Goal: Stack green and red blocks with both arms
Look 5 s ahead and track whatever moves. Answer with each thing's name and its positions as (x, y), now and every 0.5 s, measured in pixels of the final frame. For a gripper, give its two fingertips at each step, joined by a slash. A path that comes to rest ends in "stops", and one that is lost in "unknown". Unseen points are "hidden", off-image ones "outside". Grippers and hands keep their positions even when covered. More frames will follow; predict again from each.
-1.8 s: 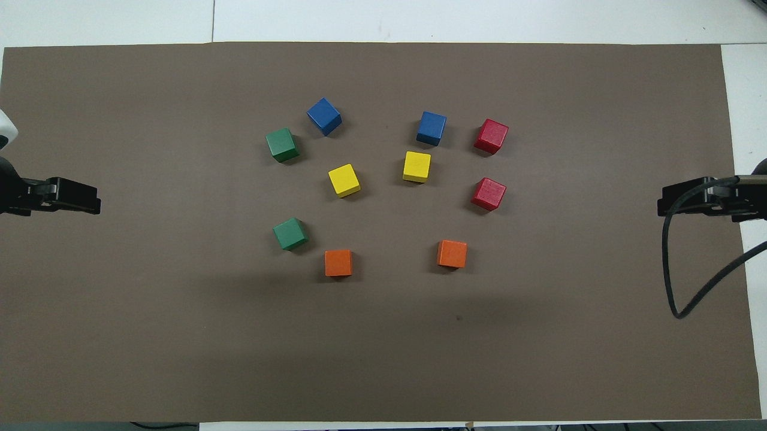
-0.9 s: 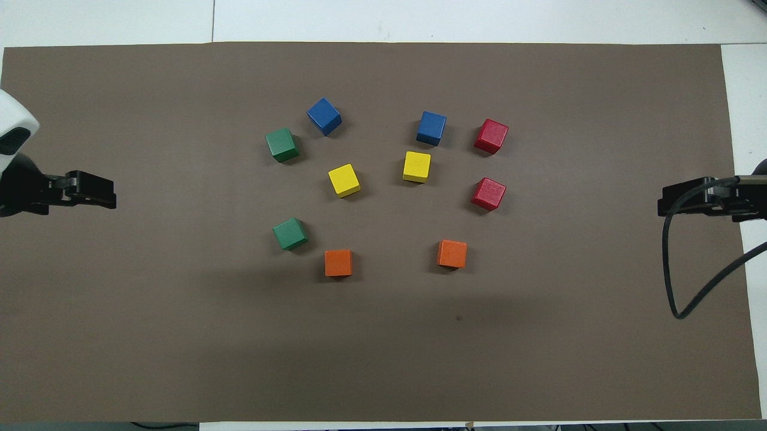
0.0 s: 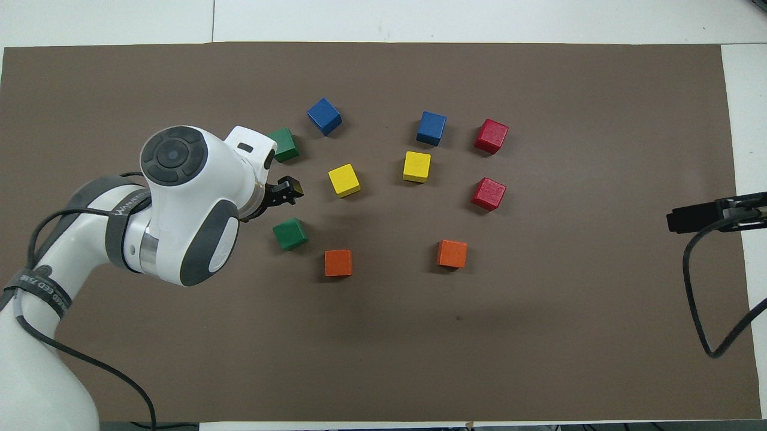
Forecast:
green block: (290, 233) (290, 233) (290, 235) (252, 222) (172, 195) (161, 191) stops
red block: (488, 194) (488, 194) (488, 194) (488, 194) (488, 194) (488, 194) (488, 194) (506, 191) (532, 188) (572, 187) (596, 186)
robot's left gripper: (289, 198)/(247, 215) (304, 216)/(265, 235) (309, 220)/(274, 237) (285, 220)/(262, 230) (165, 189)/(139, 193) (177, 189)/(153, 190) (177, 187)/(140, 188) (215, 146)/(170, 159) (282, 134)/(243, 153) (292, 134)/(254, 155) (297, 134)/(260, 154)
robot's right gripper: (745, 215)/(674, 223) (669, 239)/(605, 229) (558, 238)/(509, 221) (525, 213)/(484, 195) (517, 193)/(478, 176) (514, 199)/(477, 182) (509, 200)/(472, 182) (499, 199)/(478, 188) (521, 197)/(497, 190) (610, 186)/(584, 183) (605, 184)/(582, 183)

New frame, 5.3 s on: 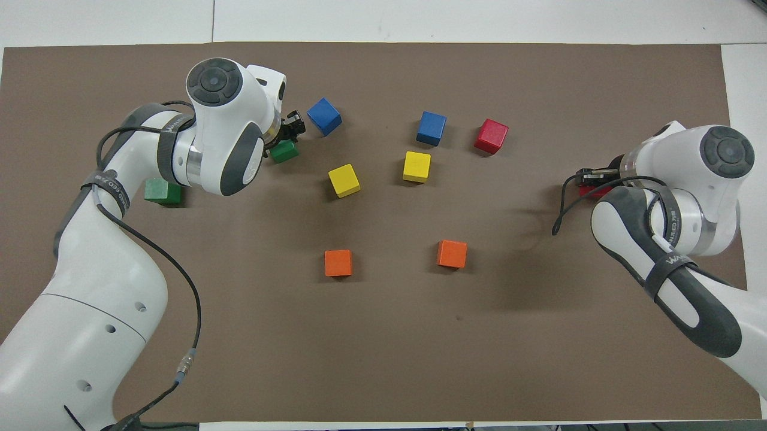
green block: (282, 147) (246, 146) (159, 183) (141, 189) (146, 186) stops
red block: (491, 135) (491, 135) (491, 135) hidden (491, 135) hidden (491, 135) (491, 135) hidden (603, 172) (608, 180)
robot's left gripper: (292, 136)/(263, 151) (256, 136)/(233, 146) (176, 174)/(148, 178) (153, 186)/(127, 188) (161, 182)/(136, 185) (162, 182)/(137, 185) (165, 181)/(125, 183) (91, 200)/(31, 205) (86, 198)/(23, 200) (81, 198)/(18, 201) (78, 198)/(15, 201)
robot's right gripper: (606, 183)/(581, 182) (615, 182)/(573, 181) (563, 173)/(515, 163) (512, 154)/(470, 140) (512, 140)/(471, 128) (516, 132)/(476, 121) (511, 133)/(472, 121) (500, 136)/(478, 129) (551, 138)/(526, 135) (614, 171)/(587, 172) (613, 173)/(588, 175)

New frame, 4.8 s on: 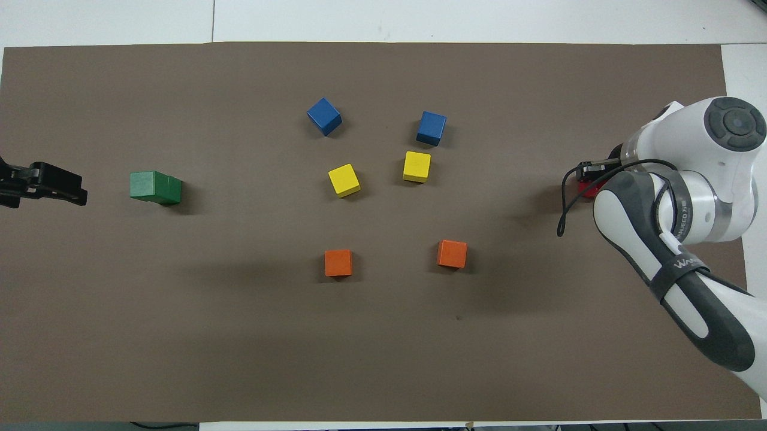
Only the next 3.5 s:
robot's right gripper: (608, 176)/(583, 178) (615, 172)/(590, 173) (616, 172)/(591, 174) (629, 171)/(585, 173) (655, 157)/(604, 161) (724, 163)/(657, 169) (745, 202)/(674, 208) (745, 210)/(674, 215)

